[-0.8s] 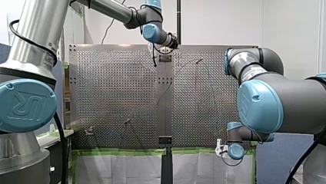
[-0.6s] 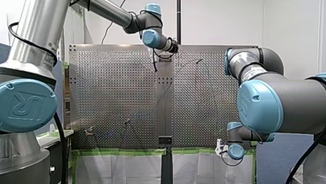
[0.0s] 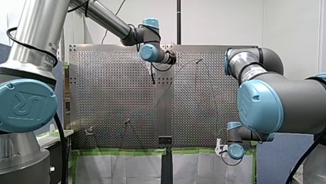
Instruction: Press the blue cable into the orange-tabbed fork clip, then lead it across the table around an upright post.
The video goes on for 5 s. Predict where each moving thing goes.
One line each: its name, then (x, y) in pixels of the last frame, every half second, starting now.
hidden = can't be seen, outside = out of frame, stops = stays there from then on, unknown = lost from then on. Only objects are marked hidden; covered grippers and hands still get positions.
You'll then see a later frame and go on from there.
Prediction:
robot's left gripper: (174, 59) (172, 68) (169, 76) (164, 84) (156, 91) (146, 104) stops

